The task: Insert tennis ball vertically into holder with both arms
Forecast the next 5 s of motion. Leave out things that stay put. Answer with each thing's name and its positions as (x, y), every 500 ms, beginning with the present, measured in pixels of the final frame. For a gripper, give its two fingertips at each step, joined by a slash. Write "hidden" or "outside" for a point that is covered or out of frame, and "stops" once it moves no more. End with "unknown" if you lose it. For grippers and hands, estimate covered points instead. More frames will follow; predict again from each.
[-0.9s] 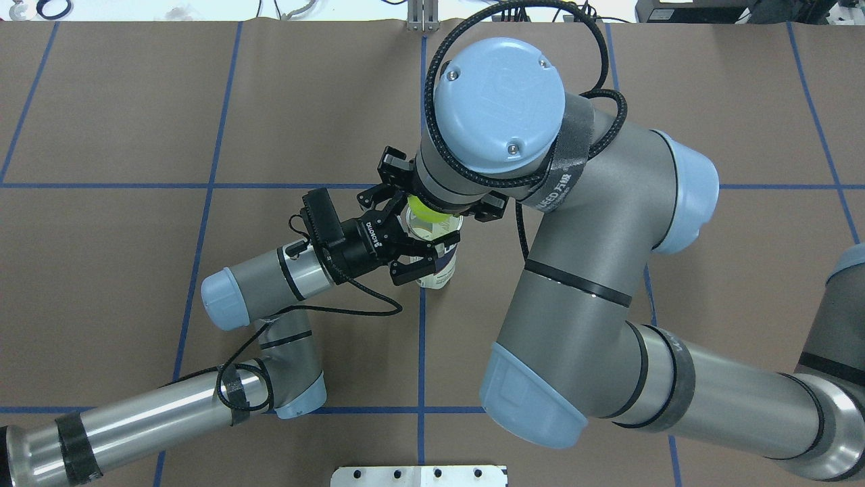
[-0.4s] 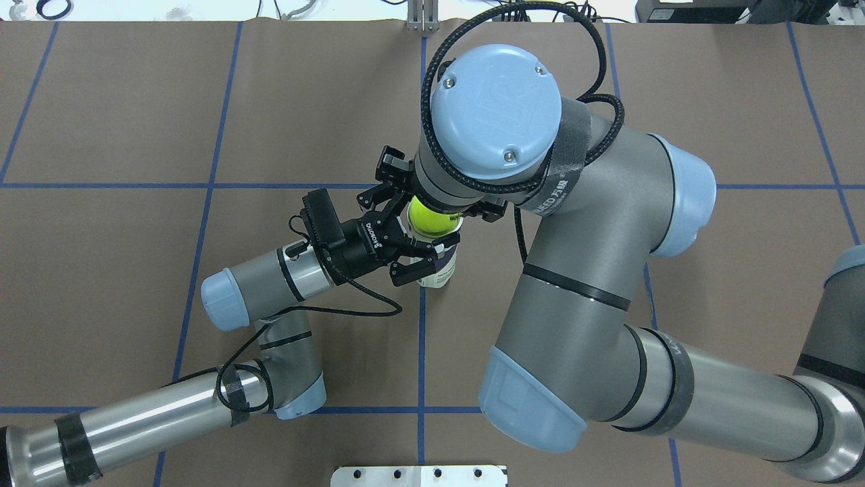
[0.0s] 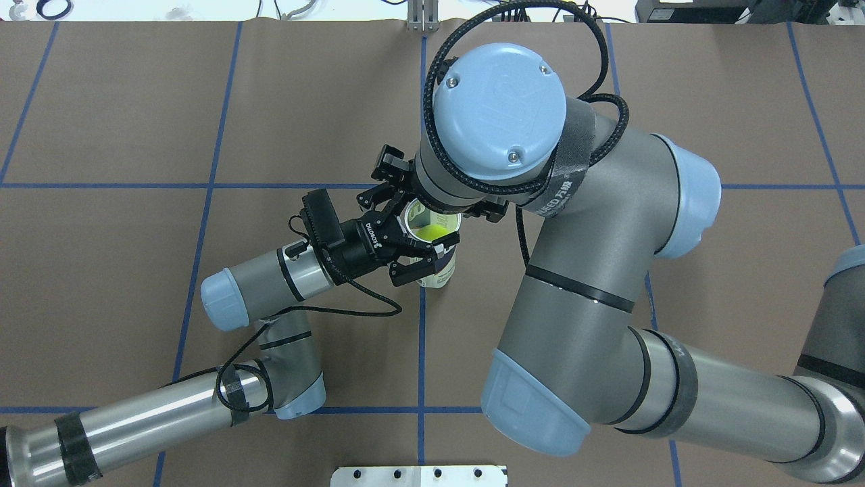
robot's left gripper: (434, 189)/(458, 234) (434, 188)/(458, 234) (440, 182)/(465, 230) (440, 159)/(466, 210) (389, 107)/(418, 156) (294, 56)/(328, 99) (111, 3)/(155, 42) outside outside outside outside
robot's right gripper: (400, 186)/(464, 210) (403, 181)/(470, 203) (472, 128)/(540, 145) (603, 76)/(669, 82) (748, 60)/(811, 59) (807, 85)/outside (827, 99)/outside outside outside outside outside

